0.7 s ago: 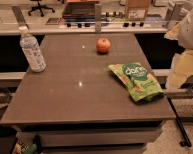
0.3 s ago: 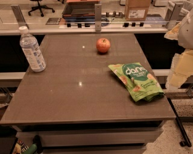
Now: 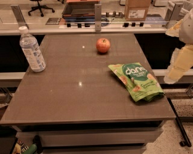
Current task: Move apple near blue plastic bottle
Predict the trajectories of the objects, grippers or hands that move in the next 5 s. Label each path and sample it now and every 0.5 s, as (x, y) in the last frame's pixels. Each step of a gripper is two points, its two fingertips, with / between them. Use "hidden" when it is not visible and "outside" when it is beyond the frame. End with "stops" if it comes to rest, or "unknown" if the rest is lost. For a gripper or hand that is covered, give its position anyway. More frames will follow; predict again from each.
robot gripper: (167, 81)/(166, 32) (154, 67)/(162, 28) (140, 59)/(153, 27) (124, 54)/(140, 29) (109, 50)/(127, 31) (106, 49)/(124, 31) (102, 52)/(120, 34) (99, 54)/(116, 36) (96, 54)/(113, 37) (95, 52)/(108, 39) (96, 51)/(104, 42)

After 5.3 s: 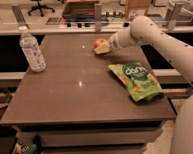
red apple: (101, 46) (99, 46) (96, 47) (86, 50) (76, 53) (65, 60) (55, 67) (48, 71) (48, 71) (48, 71) (50, 72)
robot gripper: (96, 51)/(103, 42) (94, 52)/(102, 42) (91, 54)/(98, 43) (81, 57)/(88, 46) (71, 61)/(78, 49) (61, 69)/(68, 57) (50, 76)/(58, 64) (44, 81)/(52, 68) (44, 81)/(52, 68) (43, 82)/(53, 66) (39, 88)/(56, 60)

